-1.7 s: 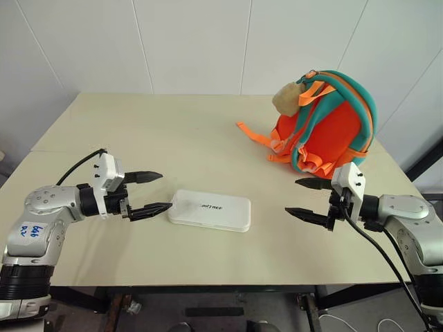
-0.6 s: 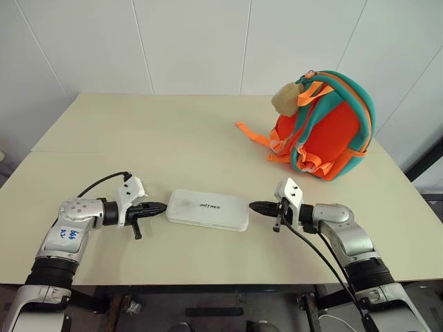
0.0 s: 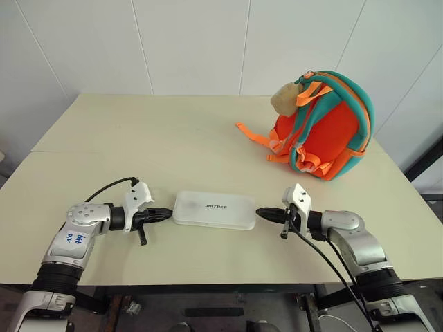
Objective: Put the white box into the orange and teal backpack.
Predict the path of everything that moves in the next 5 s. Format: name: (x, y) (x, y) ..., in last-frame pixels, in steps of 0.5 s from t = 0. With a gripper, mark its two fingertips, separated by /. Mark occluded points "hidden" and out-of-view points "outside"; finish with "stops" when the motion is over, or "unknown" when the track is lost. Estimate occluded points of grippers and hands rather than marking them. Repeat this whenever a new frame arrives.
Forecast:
white plastic box: (215, 210) (228, 214) (236, 217) (236, 219) (235, 222) (235, 222) (232, 222) (232, 222) (235, 222) (215, 206) (205, 200)
left gripper: (172, 211)/(173, 214) (186, 218)/(186, 221) (195, 223)/(196, 225) (198, 228)/(201, 228) (202, 232)/(206, 230) (206, 231)/(211, 227) (208, 232)/(214, 224) (211, 232)/(216, 223) (214, 229)/(220, 224) (197, 215)/(201, 210) (188, 211)/(191, 205)
right gripper: (256, 210)/(255, 212) (269, 212)/(268, 214) (277, 214)/(276, 218) (277, 217)/(274, 228) (278, 219)/(272, 239) (277, 221)/(269, 242) (274, 222)/(266, 245) (274, 223)/(265, 246) (277, 222)/(267, 245) (306, 165)/(287, 177) (307, 132)/(286, 137)

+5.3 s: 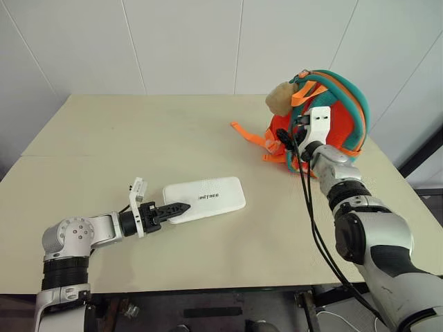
white plastic box: (204, 200) (180, 188) (165, 165) (166, 158) (168, 154) (177, 157) (195, 156) (221, 148) (212, 142) (200, 137) (208, 148)
orange and teal backpack: (321, 125) (300, 122) (269, 156) (271, 173) (272, 174) (273, 173) (276, 174) (285, 174) (284, 174) (282, 175) (275, 177)
tan plush keychain: (282, 98) (258, 102) (226, 153) (237, 170) (238, 174) (238, 172) (240, 174) (241, 168) (237, 168) (237, 172) (236, 182)
left gripper: (188, 212)/(191, 206) (167, 203)/(170, 196) (150, 182)/(152, 175) (148, 176)/(151, 171) (146, 171)/(150, 171) (153, 165)/(158, 173) (172, 148)/(175, 165) (204, 140)/(205, 155) (189, 136)/(191, 150) (173, 129)/(176, 143) (186, 139)/(188, 154)
right gripper: (294, 128)/(278, 131) (258, 126)/(246, 120) (259, 178)/(250, 181) (271, 196)/(265, 201) (271, 199)/(265, 204) (269, 197)/(263, 202) (267, 197)/(262, 202) (265, 196)/(259, 201) (264, 199)/(259, 204) (265, 202)/(259, 207) (265, 203)/(259, 208)

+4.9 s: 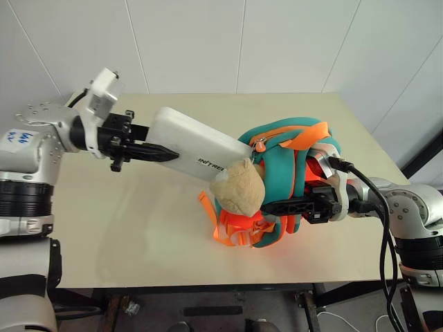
white plastic box: (204, 149) (228, 144) hidden hidden hidden hidden hidden hidden hidden hidden hidden
tan plush keychain: (239, 187) (224, 160) (228, 170) (226, 169) (220, 173) (220, 171) stops
left gripper: (177, 141)/(180, 156) (219, 132)/(218, 148) (236, 159)/(235, 174) (238, 162)/(236, 180) (229, 150)/(223, 187) (227, 158)/(222, 183) (224, 167)/(222, 180) (225, 174)/(224, 177) (211, 158)/(210, 171) (197, 143)/(195, 164) (210, 146)/(209, 179)

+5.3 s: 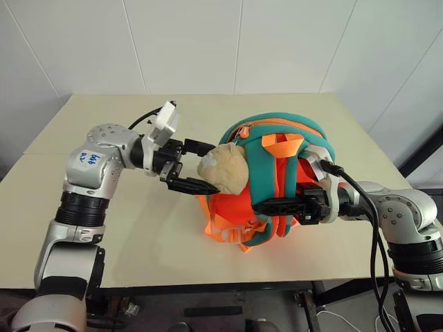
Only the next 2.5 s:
tan plush keychain: (224, 169) (209, 154) (188, 172) (186, 182) (189, 188) (192, 203)
left gripper: (223, 151)/(221, 191) (204, 145)/(205, 167) (185, 166)/(186, 180) (178, 182)/(179, 201) (173, 193)/(175, 220) (168, 200)/(172, 230)
right gripper: (257, 203)/(251, 207) (256, 202)/(251, 206) (254, 203)/(249, 208) (277, 197)/(271, 210) (305, 189)/(298, 213) (325, 178)/(316, 203)

